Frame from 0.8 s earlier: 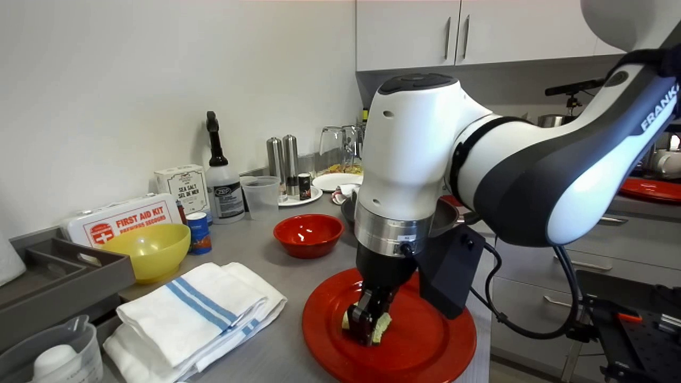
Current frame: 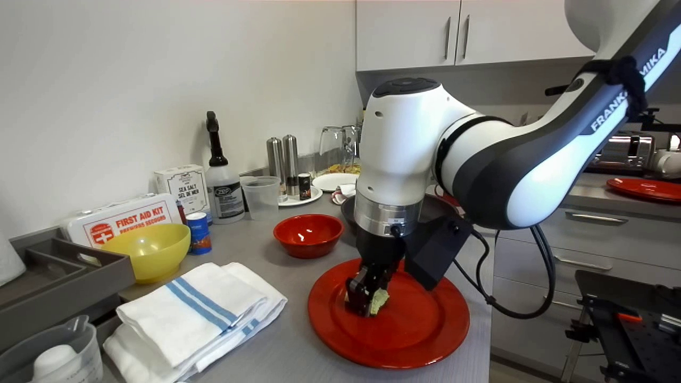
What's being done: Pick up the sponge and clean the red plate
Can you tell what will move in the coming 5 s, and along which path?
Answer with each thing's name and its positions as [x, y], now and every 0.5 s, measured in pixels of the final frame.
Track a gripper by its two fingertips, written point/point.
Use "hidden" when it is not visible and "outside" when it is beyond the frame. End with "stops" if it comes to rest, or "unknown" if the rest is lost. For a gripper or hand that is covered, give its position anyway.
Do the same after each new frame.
yellow-green sponge: [368, 299] [369, 285] [369, 291] [369, 299] [368, 308] [369, 298] [390, 267] [434, 245] [465, 250] stops
gripper: [378, 295]/[363, 313] [379, 283]/[364, 298] [381, 277]/[365, 290] [380, 284]/[364, 298] [377, 307]/[361, 326] [376, 302]/[359, 321] [399, 259]/[384, 274] [444, 245]/[430, 257] [475, 251]/[458, 260] [477, 258]/[457, 262] [473, 256]/[452, 259]

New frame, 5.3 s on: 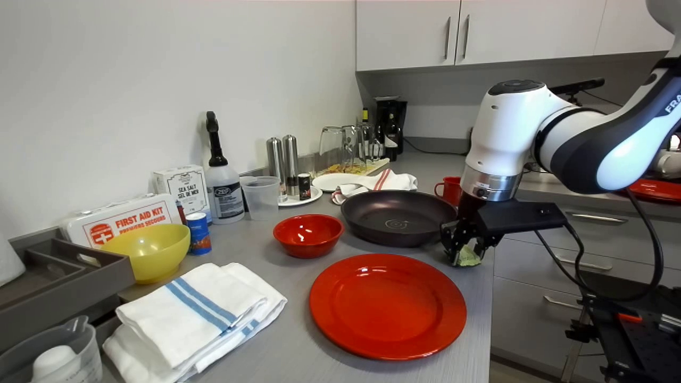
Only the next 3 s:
gripper: [473, 260]/[452, 263] [472, 264]/[451, 267] [480, 263]/[442, 268] [471, 235]/[437, 243] [476, 207]/[459, 224] [494, 220]/[495, 243] [496, 219]/[496, 243]

